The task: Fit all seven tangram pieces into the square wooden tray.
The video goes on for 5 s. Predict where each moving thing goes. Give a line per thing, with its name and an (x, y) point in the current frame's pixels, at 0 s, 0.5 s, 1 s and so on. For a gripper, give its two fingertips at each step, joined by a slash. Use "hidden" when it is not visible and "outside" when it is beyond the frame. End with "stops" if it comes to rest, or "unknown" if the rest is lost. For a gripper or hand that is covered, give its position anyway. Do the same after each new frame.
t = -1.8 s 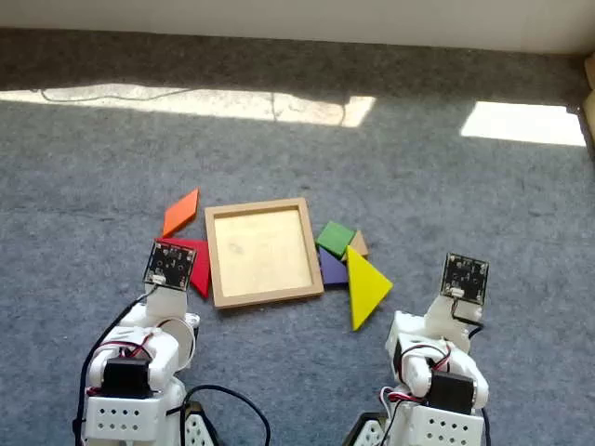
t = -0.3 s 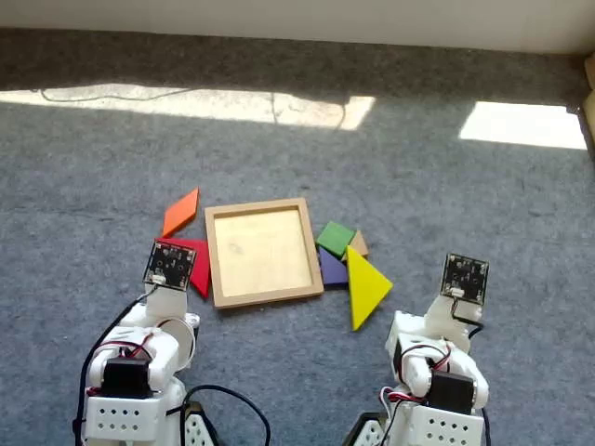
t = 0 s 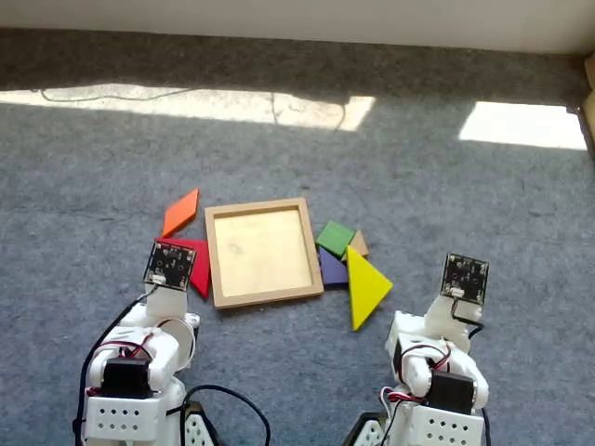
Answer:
right gripper: (424, 321)/(433, 323) (427, 275)/(435, 278) (387, 267)/(401, 268) (356, 284)/(385, 283) (347, 290)/(381, 289) (348, 292)/(380, 289) (349, 292)/(380, 289) (349, 293)/(380, 288) (349, 294)/(379, 288) (348, 293)/(377, 287) (351, 285)/(374, 281)

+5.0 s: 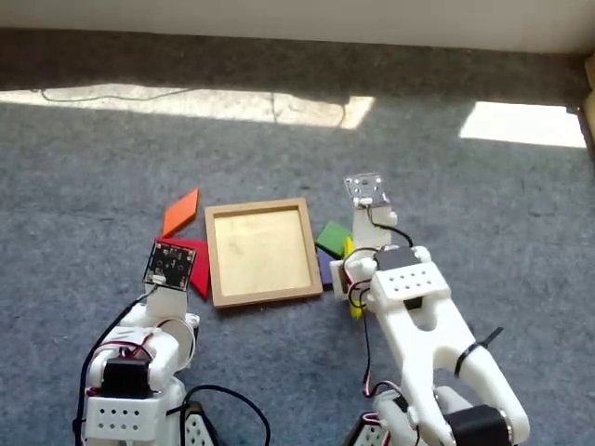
yellow large triangle: (359, 278) (363, 288) (360, 285) (356, 279) (325, 257) (273, 245) (264, 251) (276, 262) (279, 266) (269, 277) (267, 281)
right gripper: (351, 285)/(374, 281) (344, 282)/(375, 277) (343, 287)/(372, 280) (343, 285)/(370, 279) (316, 262)/(338, 256) (266, 254)/(285, 243) (257, 262)/(272, 246) (268, 272)/(279, 250) (268, 255)/(285, 237) (262, 272)/(280, 256) (260, 279)/(278, 263)

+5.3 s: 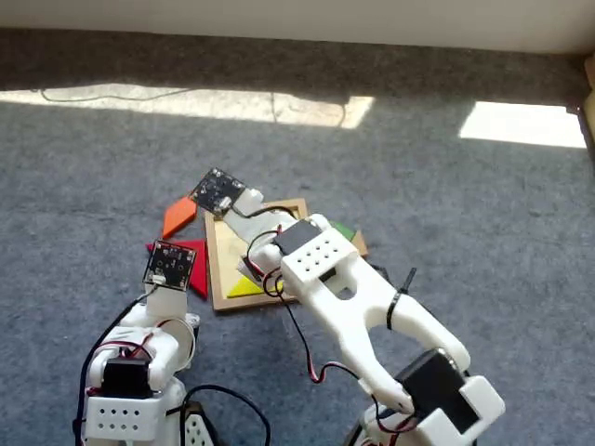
yellow large triangle: (267, 282) (267, 282) (292, 288) (303, 297) stops
square wooden tray: (263, 255) (263, 255) (284, 269) (296, 281) stops
green square: (337, 238) (337, 238) hidden (361, 245) stops
tan small triangle: (357, 247) (357, 247) (375, 249) hidden hidden (385, 254) stops
left gripper: (167, 318)/(177, 320) (167, 318)/(177, 320) (167, 318)/(177, 320) (167, 318)/(177, 320) (167, 318)/(177, 320) (167, 318)/(177, 320) (155, 318)/(164, 319) (145, 308)/(155, 310) (138, 293)/(148, 295) (137, 281)/(156, 282) (162, 281)/(219, 275)
right gripper: (259, 280)/(278, 264) (257, 274)/(275, 260) (284, 275)/(303, 261) (311, 282)/(327, 273) (357, 269)/(366, 266) (356, 271)/(365, 269) (327, 265)/(337, 263) (326, 265)/(335, 262) (343, 269)/(352, 266) (356, 272)/(365, 269) (356, 272)/(365, 269)

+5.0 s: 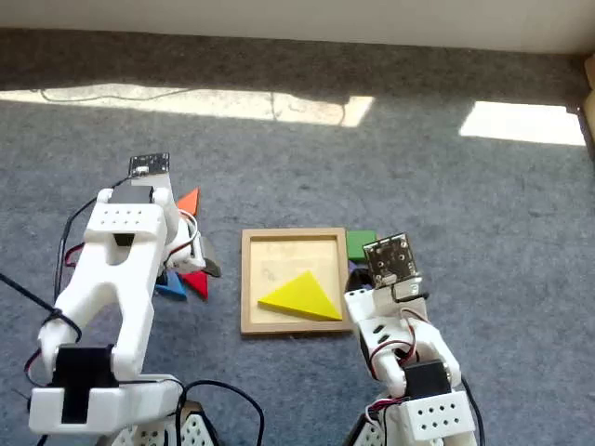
red large triangle: (187, 260) (186, 258) (185, 256) (183, 253) (181, 250) (178, 244) (173, 235) (172, 233) (169, 228) (166, 220) (165, 215)
orange parallelogram: (180, 213) (181, 212) (182, 211) (183, 209) (184, 207) (184, 204) (183, 200) (183, 199) (183, 197) stops
left gripper: (162, 281)/(219, 275) (163, 273)/(216, 261) (163, 266)/(213, 250) (162, 263)/(211, 248) (161, 260)/(208, 246) (160, 255)/(208, 240) (157, 245)/(213, 230) (147, 240)/(200, 219) (147, 232)/(190, 215) (151, 223)/(183, 212) (156, 215)/(178, 209)

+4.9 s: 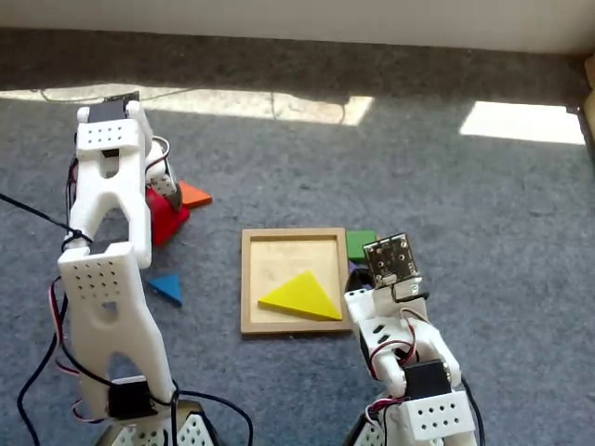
red large triangle: (164, 215) (173, 215) (187, 206) (222, 224) (269, 251) (280, 264) (277, 263) stops
left gripper: (154, 216)/(178, 209) (164, 215)/(182, 211) (184, 205)/(196, 205) (218, 220)/(230, 222) (266, 243)/(279, 245) (266, 253)/(281, 255) (235, 240)/(252, 241) (205, 228)/(224, 227) (155, 246)/(172, 242) (128, 268)/(142, 261) (126, 268)/(139, 261)
right gripper: (356, 272)/(365, 269) (356, 272)/(365, 269) (356, 272)/(365, 269) (370, 270)/(380, 268) (390, 268)/(400, 267) (389, 268)/(399, 267) (386, 268)/(396, 266) (384, 268)/(393, 266) (351, 267)/(361, 264) (317, 278)/(327, 273) (295, 306)/(306, 299)

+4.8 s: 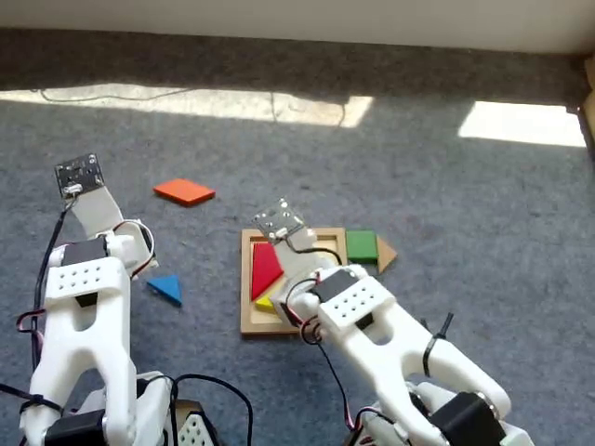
yellow large triangle: (300, 299) (295, 305) (293, 308) (293, 308) (293, 308) (310, 321) (319, 328) (319, 330) (322, 338) (328, 349) (331, 354)
red large triangle: (272, 262) (272, 262) (272, 262) (271, 263) (271, 264) (292, 284) (302, 294) (302, 296) (304, 304) (309, 316) (311, 321)
square wooden tray: (296, 281) (296, 281) (296, 281) (296, 281) (296, 281) (308, 299) (314, 307) (315, 308) (319, 315) (325, 326) (327, 330)
green square: (361, 245) (361, 245) (361, 245) (361, 245) (361, 245) (371, 249) (376, 250) stops
purple triangle: hidden hidden hidden hidden (363, 283) (374, 287) hidden hidden hidden hidden hidden
tan small triangle: (385, 254) (385, 254) (385, 254) (385, 254) (385, 254) (396, 254) (400, 255) stops
right gripper: (297, 304)/(308, 297) (292, 308)/(302, 301) (284, 280)/(295, 273) (263, 257)/(274, 252) (260, 267)/(271, 260) (273, 284)/(284, 277) (285, 294)/(295, 286) (284, 296)/(294, 288) (285, 301)/(295, 293) (294, 309)/(304, 301) (294, 315)/(304, 307)

